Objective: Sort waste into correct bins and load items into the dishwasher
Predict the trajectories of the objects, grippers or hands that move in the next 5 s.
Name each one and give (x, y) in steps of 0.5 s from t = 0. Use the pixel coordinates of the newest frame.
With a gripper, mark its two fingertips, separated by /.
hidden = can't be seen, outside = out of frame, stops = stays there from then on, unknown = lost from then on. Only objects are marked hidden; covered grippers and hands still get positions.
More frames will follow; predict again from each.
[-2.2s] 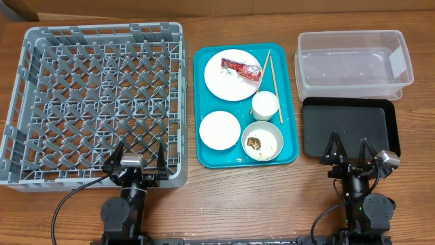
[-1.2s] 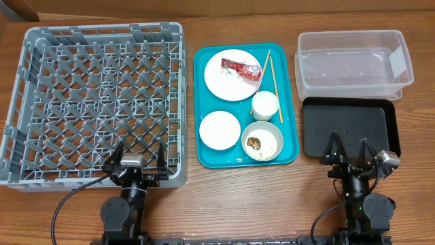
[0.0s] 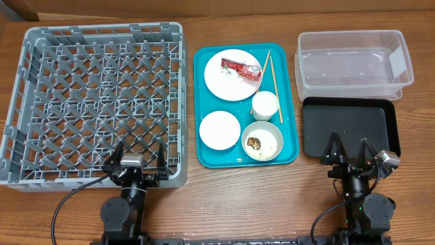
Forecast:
red wrapper: (241, 69) (241, 69) (241, 69) (241, 69) (241, 69) (241, 69) (239, 67) (237, 57) (281, 24) (335, 40) (341, 70)
crumpled white napkin: (232, 73) (232, 73) (232, 73) (232, 73) (232, 73) (232, 73) (232, 73) (233, 69) (272, 36) (326, 39) (333, 66)
robot's right gripper: (334, 133)/(363, 140) (333, 133)/(362, 140) (308, 143)/(337, 137) (311, 110)/(343, 100) (246, 55)/(278, 46) (220, 68)/(246, 59) (225, 79)/(247, 71) (238, 78)/(238, 78) (277, 29)/(277, 29) (349, 43)/(349, 43) (336, 57)/(346, 63)

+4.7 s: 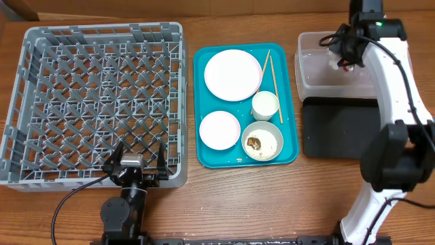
red wrapper: (344, 65) (338, 73) (338, 73) (338, 73) (338, 73) (338, 73) (338, 73) hidden hidden (338, 73) (338, 73)
crumpled white napkin: (338, 59) (330, 71) stops
grey bowl: (262, 141) (262, 141) (262, 141) (262, 141) hidden hidden (268, 146) (309, 120) (316, 118) (323, 117) (337, 113)
brown food scrap: (254, 143) (254, 143) (254, 143) (254, 143) hidden hidden hidden hidden hidden hidden (336, 133)
robot's right gripper: (342, 51)/(346, 54) (332, 53)/(345, 61) (288, 73)/(305, 79) (244, 119)/(258, 120) (238, 148)/(248, 144) (247, 151)/(249, 150) (251, 151)/(251, 151) (293, 115)/(293, 115) (324, 113)/(324, 113) (328, 115)/(328, 115) (346, 110)/(346, 110)

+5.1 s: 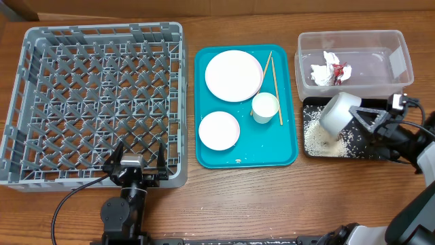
grey bowl: (339, 113) (341, 113) (326, 118) (282, 133) hidden (271, 143) stops
white cup: (265, 108) (265, 108) (265, 108) (265, 108) (265, 108) (265, 108) (265, 108) (261, 106) (261, 87) (258, 71) (243, 88)
robot's left gripper: (123, 143)/(160, 145) (123, 143)/(160, 145) (123, 143)/(160, 145) (123, 143)/(160, 145) (123, 143)/(160, 145) (123, 143)/(160, 145) (123, 143)/(160, 145) (123, 143)/(160, 145) (125, 143)/(161, 144) (165, 146)/(179, 148) (186, 153)/(185, 167)
robot's right gripper: (349, 110)/(349, 110) (352, 110)/(352, 110) (348, 111)/(348, 111) (274, 125)/(275, 125) (253, 146)/(253, 146) (245, 130)/(257, 129) (272, 102)/(285, 105) (273, 107)/(275, 108) (272, 108)/(273, 108) (271, 76)/(272, 76) (259, 92)/(259, 92)

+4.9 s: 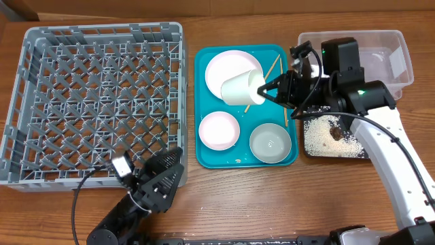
white cup: (243, 88) (240, 88) (235, 91) (224, 93) (213, 98) (205, 107) (199, 112) (200, 113) (194, 103) (176, 98) (150, 127)
robot's left gripper: (182, 150)/(182, 165) (191, 152)/(194, 151) (200, 117)/(203, 103) (204, 123)/(204, 105) (203, 122)/(204, 102) (203, 122)/(204, 102) (203, 121)/(203, 102) (200, 116)/(200, 105) (199, 106)/(199, 100) (173, 103)/(177, 93) (131, 133)/(150, 124)
robot's right gripper: (259, 92)/(260, 92) (256, 90)/(256, 90) (251, 88)/(251, 88) (242, 94)/(242, 94) (222, 102)/(222, 102) (218, 109)/(218, 109) (213, 113)/(213, 113) (212, 115)/(213, 115) (211, 111)/(223, 114) (237, 102)/(256, 108) (244, 100)/(268, 107)

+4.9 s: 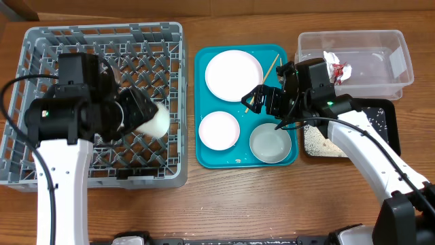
white cup: (151, 120) (148, 158) (156, 162) (159, 164) (163, 163) stops
robot's left gripper: (136, 122)/(153, 112) (134, 154)/(153, 146) (142, 157)/(159, 151) (140, 162)/(163, 153) (133, 150)/(164, 138) (143, 123)/(176, 115) (166, 113)/(201, 110) (173, 111)/(206, 109) (185, 109)/(218, 110) (186, 105)/(219, 109) (192, 107)/(222, 114)
robot's right gripper: (243, 101)/(266, 107) (247, 101)/(272, 108) (248, 102)/(273, 110) (248, 103)/(273, 111) (248, 103)/(273, 110) (255, 100)/(282, 104) (262, 104)/(291, 109) stops

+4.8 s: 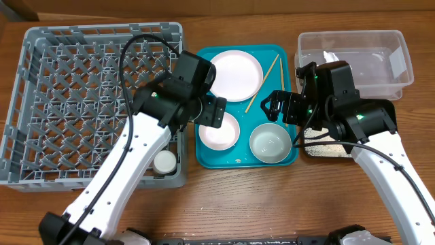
small pinkish-white bowl: (220, 131) (220, 131) (220, 131) (222, 128) (227, 124) (225, 118) hidden (132, 31) (140, 41) (147, 46) (149, 44)
robot's left gripper: (188, 103)/(220, 111) (194, 113)/(223, 118) (195, 114)/(223, 116) (200, 115)/(222, 117) (210, 122)/(211, 122) (199, 99)/(199, 99) (142, 56)/(142, 56) (123, 40)/(123, 40) (133, 44)/(133, 44) (138, 50)/(138, 50) (137, 50)/(137, 50)

